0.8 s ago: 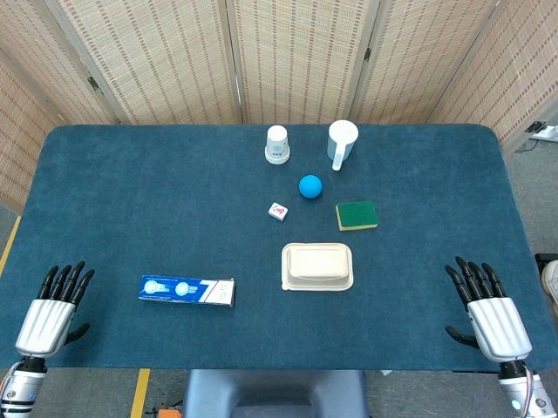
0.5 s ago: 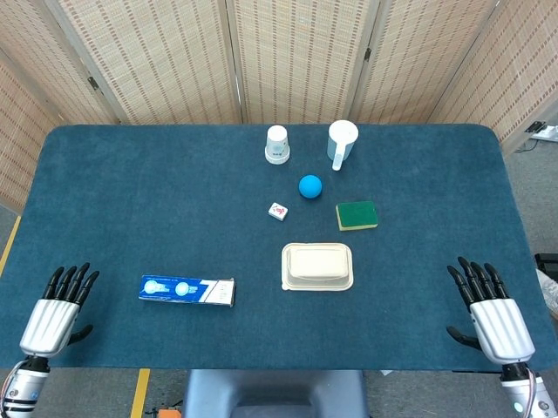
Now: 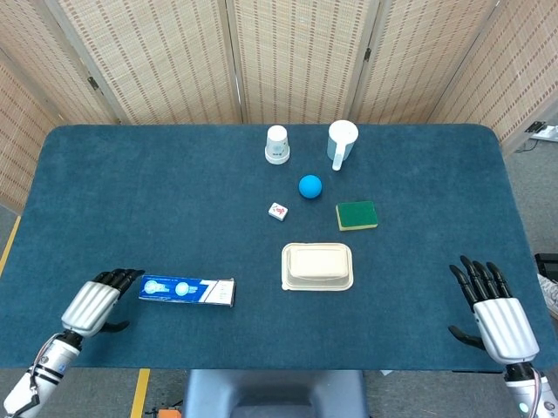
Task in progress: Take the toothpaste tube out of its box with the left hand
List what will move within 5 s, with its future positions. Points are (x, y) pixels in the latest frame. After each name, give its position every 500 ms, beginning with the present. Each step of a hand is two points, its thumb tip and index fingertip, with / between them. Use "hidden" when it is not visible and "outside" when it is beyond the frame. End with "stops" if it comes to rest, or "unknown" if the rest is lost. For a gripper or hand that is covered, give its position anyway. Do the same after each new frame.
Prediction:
blue and white toothpaste box: (187, 290) (187, 290) (187, 290) (186, 289) (172, 287) (154, 286) (133, 272) (117, 248) (105, 226) (97, 214) (95, 212)
left robot hand: (128, 323)/(144, 272) (146, 314)/(160, 267) (160, 307)/(173, 264) (161, 303)/(168, 271) (144, 300)/(152, 269) (122, 294)/(135, 263) (97, 272)/(117, 242) (82, 250)/(107, 220) (77, 234)/(104, 205) (77, 229)/(107, 200) (59, 230)/(92, 192)

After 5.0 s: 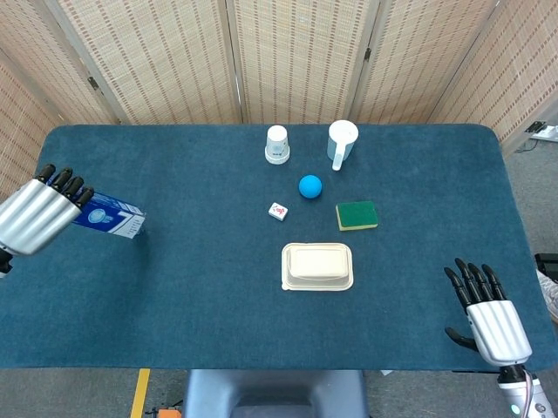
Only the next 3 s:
blue and white toothpaste box: (95, 212) (85, 209) (98, 230) (82, 234) (69, 238) stops
left robot hand: (59, 230)/(92, 192) (63, 228)/(96, 192) (77, 238)/(93, 204) (64, 239)/(80, 192) (57, 246)/(74, 189) (67, 273)/(77, 216) (67, 304)/(54, 246)

